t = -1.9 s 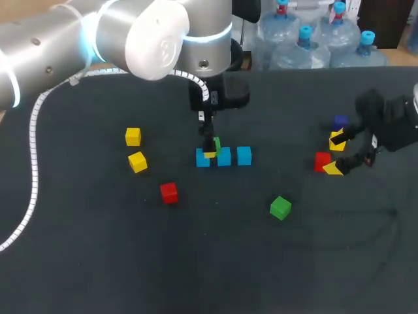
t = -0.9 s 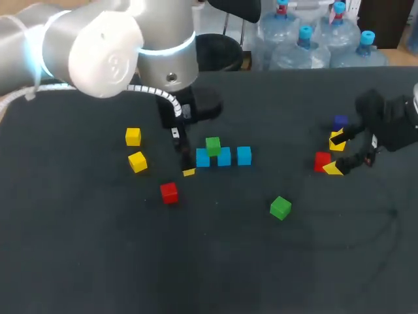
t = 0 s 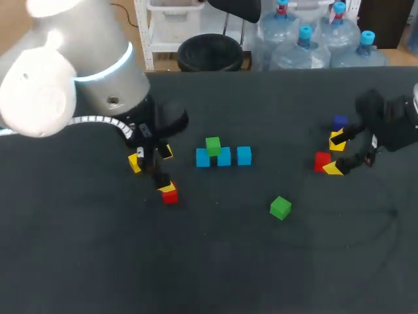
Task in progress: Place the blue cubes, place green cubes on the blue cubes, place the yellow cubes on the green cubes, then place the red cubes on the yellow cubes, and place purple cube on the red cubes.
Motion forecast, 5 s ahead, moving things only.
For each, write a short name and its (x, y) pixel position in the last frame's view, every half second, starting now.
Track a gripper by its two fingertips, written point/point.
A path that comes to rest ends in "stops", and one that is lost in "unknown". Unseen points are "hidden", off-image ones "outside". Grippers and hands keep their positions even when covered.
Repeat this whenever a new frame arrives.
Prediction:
green cube: (281, 208) (281, 208) (281, 208) (281, 208) (281, 208) (281, 208) (281, 208) (280, 207) (280, 205) (280, 202) (285, 193)
robot's right gripper: (327, 169)/(333, 143) (327, 169)/(333, 143) (327, 169)/(333, 143) (317, 174)/(327, 146) (306, 205)/(317, 173) (293, 219)/(305, 186) (283, 222)/(298, 190) (283, 215)/(292, 196) (281, 213)/(288, 199) (280, 211)/(286, 199) (288, 198)/(291, 186)

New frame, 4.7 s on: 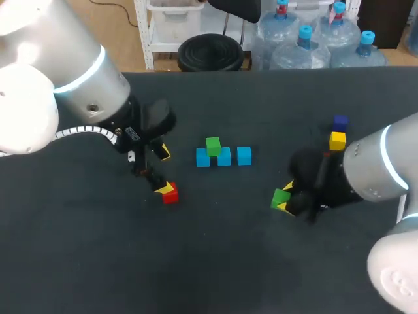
green cube: (281, 200) (287, 188) (287, 178) (277, 167) (262, 158) (249, 152) (242, 148) (239, 148) stops
robot's right gripper: (282, 208)/(286, 195) (290, 197)/(291, 184) (291, 184)/(290, 171) (282, 171)/(279, 160) (265, 161)/(262, 151) (254, 156)/(250, 148) (246, 152)/(243, 143) (244, 153)/(241, 144) stops

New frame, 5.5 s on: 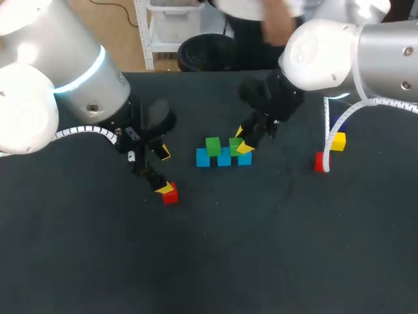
robot's right gripper: (240, 151)/(238, 142) (239, 149)/(237, 141) (239, 149)/(237, 141) (238, 149)/(237, 141) (238, 149)/(237, 141) (238, 149)/(237, 141) (238, 150)/(236, 140) (239, 156)/(235, 136) (245, 150)/(241, 127) (261, 148)/(258, 124) (277, 152)/(274, 127)

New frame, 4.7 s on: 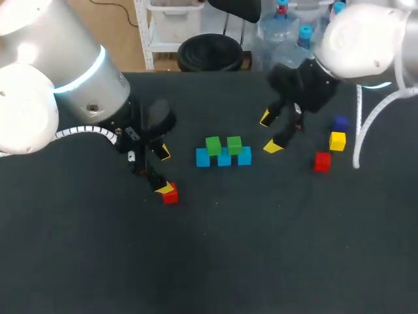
robot's left gripper: (166, 158)/(168, 189) (166, 158)/(168, 189) (166, 158)/(168, 189) (166, 158)/(168, 189) (165, 150)/(167, 182) (134, 152)/(146, 183) (133, 159)/(148, 190) (129, 162)/(144, 193) (127, 156)/(139, 185) (123, 149)/(135, 176) (126, 146)/(137, 173)
robot's right gripper: (267, 149)/(264, 125) (287, 151)/(284, 126) (312, 149)/(312, 125) (314, 154)/(313, 129) stops

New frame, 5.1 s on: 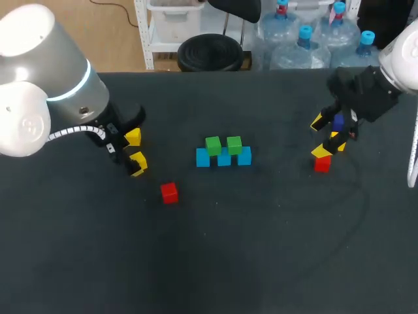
yellow cube: (138, 162) (138, 161) (138, 160) (139, 159) (145, 154) (154, 144) (164, 136) (180, 129) (198, 125) (213, 125) (221, 130)
robot's left gripper: (126, 146)/(138, 172) (127, 147)/(138, 172) (131, 151)/(137, 167) (132, 154)/(136, 163) (138, 152)/(141, 162) (149, 138)/(150, 148) (159, 129)/(160, 139) (176, 122)/(176, 133) (195, 118)/(196, 128) (210, 118)/(211, 127) (217, 125)/(218, 135)

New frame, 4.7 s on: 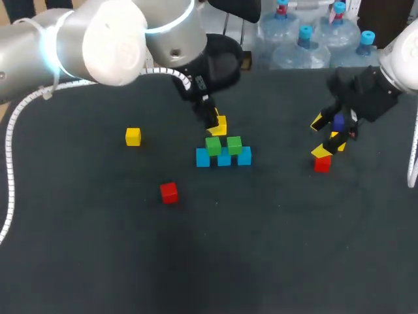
yellow cube: (219, 126) (222, 133) (224, 135) stops
robot's left gripper: (215, 120)/(216, 129) (218, 127)/(219, 137) (220, 129)/(221, 138) (221, 130)/(222, 139) (221, 130)/(222, 139) (221, 130)/(222, 140) (221, 131)/(222, 140) (221, 131)/(222, 140) (221, 131)/(222, 139) (221, 130)/(222, 141) (221, 121)/(224, 146)

